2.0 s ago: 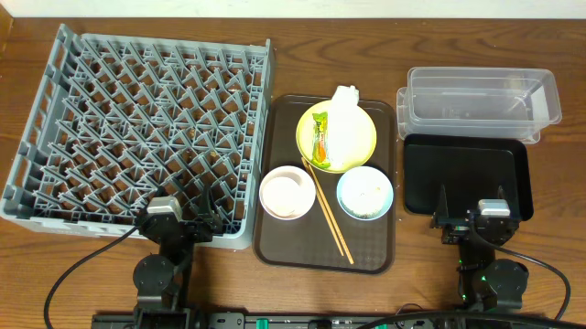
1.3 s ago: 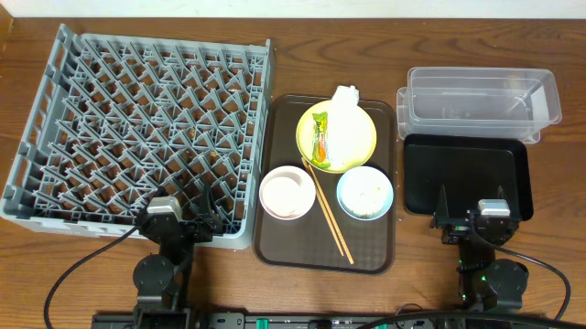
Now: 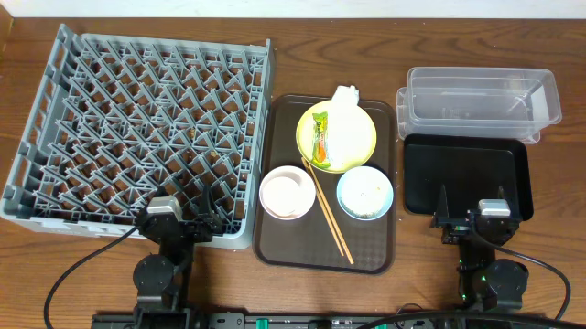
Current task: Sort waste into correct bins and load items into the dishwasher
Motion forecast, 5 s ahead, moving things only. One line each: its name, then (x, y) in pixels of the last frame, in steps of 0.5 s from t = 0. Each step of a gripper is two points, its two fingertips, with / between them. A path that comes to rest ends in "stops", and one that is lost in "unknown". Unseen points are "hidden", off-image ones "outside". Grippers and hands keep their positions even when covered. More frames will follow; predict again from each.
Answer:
robot's left gripper: (169, 186)/(212, 186) (169, 188)/(212, 187) (163, 179)/(208, 175) (163, 186)/(208, 182) (177, 148)/(220, 146) (243, 105)/(284, 111) (310, 125)/(345, 138) (314, 137)/(343, 149) (315, 142)/(339, 152) (305, 114)/(342, 128) (271, 118)/(315, 131)
robot's right gripper: (444, 186)/(498, 188) (448, 185)/(500, 190) (457, 172)/(510, 180) (452, 151)/(504, 159) (458, 167)/(510, 180) (467, 175)/(519, 192) (466, 176)/(518, 193) (465, 177)/(517, 194) (466, 176)/(516, 193) (459, 170)/(507, 184) (450, 166)/(498, 177)

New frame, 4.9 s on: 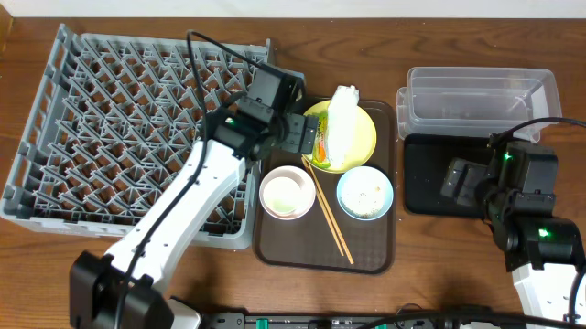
robot's left gripper: (274, 117)/(316, 130) (275, 119)/(318, 133) (294, 128)/(334, 143) (335, 149)/(359, 162) (337, 148)/(343, 157) (341, 152)/(339, 160) (340, 154)/(339, 157) (340, 156)/(340, 156) (340, 156)/(340, 156) (330, 140)/(341, 142) (274, 138)/(301, 138)

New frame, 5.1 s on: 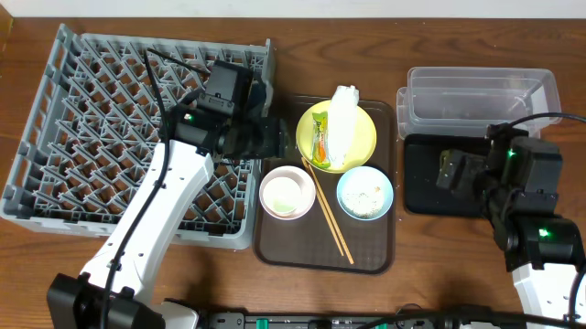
white paper napkin: (342, 126) (342, 126) (342, 126) (342, 126) (342, 126) (342, 126) (360, 112) (390, 88) (420, 64) (456, 104) (456, 104)
robot's left gripper: (263, 141)/(292, 141) (208, 149)/(243, 149) (186, 161)/(222, 157) (166, 170)/(203, 160) (161, 170)/(200, 159) stops
robot's right gripper: (443, 154)/(490, 163) (411, 143)/(453, 144) (365, 132)/(405, 126) (338, 127)/(376, 119) (338, 132)/(374, 128) (338, 129)/(371, 128) (323, 136)/(353, 135) (341, 138)/(341, 138) (428, 78)/(428, 78) (427, 59)/(447, 69) (331, 116)/(354, 116)

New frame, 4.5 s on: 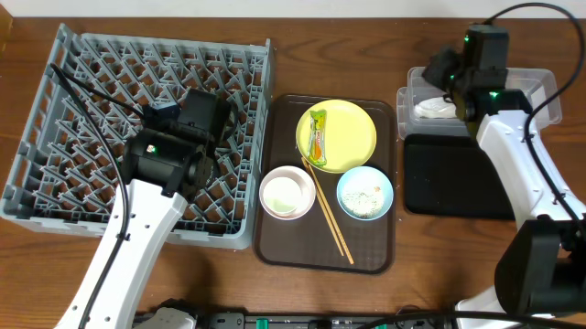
green and orange snack wrapper: (317, 137) (317, 137) (319, 138) (340, 120) (404, 114) (456, 114) hidden hidden hidden (461, 120) (461, 120)
light blue bowl: (364, 193) (364, 193) (364, 193) (364, 193) (364, 193) (364, 193) (364, 193) (364, 190) (364, 186) (364, 183) (403, 158)
rice leftovers: (364, 197) (364, 197) (364, 197) (364, 197) (364, 197) (364, 197) (364, 197) hidden hidden hidden (414, 159)
robot's right gripper: (427, 59)/(447, 69) (331, 116)/(354, 116) (309, 141)/(329, 140) (344, 123)/(344, 123) (454, 74)/(454, 74) (444, 69)/(469, 80) (381, 142)/(410, 141) (332, 193)/(354, 183) (335, 203)/(340, 201) (344, 194)/(344, 194) (381, 147)/(381, 147)

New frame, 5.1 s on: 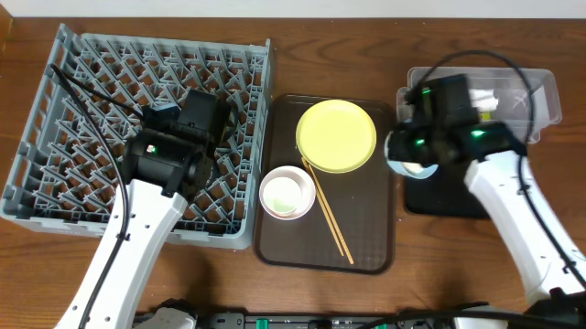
light blue bowl: (413, 152) (427, 156) (437, 160) (445, 162) (473, 161) (492, 161) (484, 160) (472, 155) (460, 152) (419, 143) (375, 120)
rice leftovers: (414, 159) (431, 167) (443, 179) (451, 187) (457, 185) (463, 184) stops
robot's right gripper: (390, 144)/(390, 144) (417, 145)/(417, 145) (442, 147)/(442, 147) (452, 148)/(452, 148) (485, 149)/(485, 149) (513, 151)/(513, 151) (499, 150)/(499, 150) (485, 144)/(485, 144) (470, 141)/(470, 141) (420, 131)/(420, 131) (356, 124)/(356, 124)

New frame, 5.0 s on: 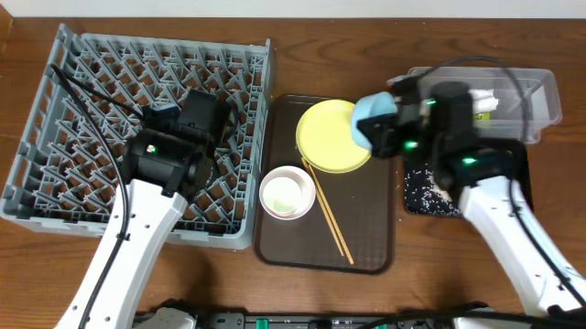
light blue bowl: (375, 120) (361, 122) (347, 125) (339, 127) (340, 129) (340, 129) (340, 129) (340, 129) (340, 129) (340, 129) hidden
white cup: (283, 194) (283, 194) (283, 194) (283, 194) (283, 194) (283, 194) (292, 196) (320, 146) (340, 126) (348, 124) (352, 130)
robot's left gripper: (160, 172)/(199, 160) (160, 172)/(199, 160) (160, 172)/(199, 160) (178, 167)/(216, 155) (191, 168)/(229, 157) (193, 168)/(230, 158) (193, 168)/(230, 158) (222, 157)/(257, 147) (294, 123)/(320, 124) (320, 122)/(337, 132) (334, 121)/(345, 138)
robot's right gripper: (356, 124)/(356, 124) (329, 144)/(329, 144) (321, 151)/(329, 145) (334, 152)/(351, 143) (312, 173)/(326, 165) (299, 192)/(310, 187) (304, 190)/(305, 190) (337, 141)/(337, 141) (373, 113)/(373, 113) (359, 121)/(359, 121) (359, 128)/(359, 128)

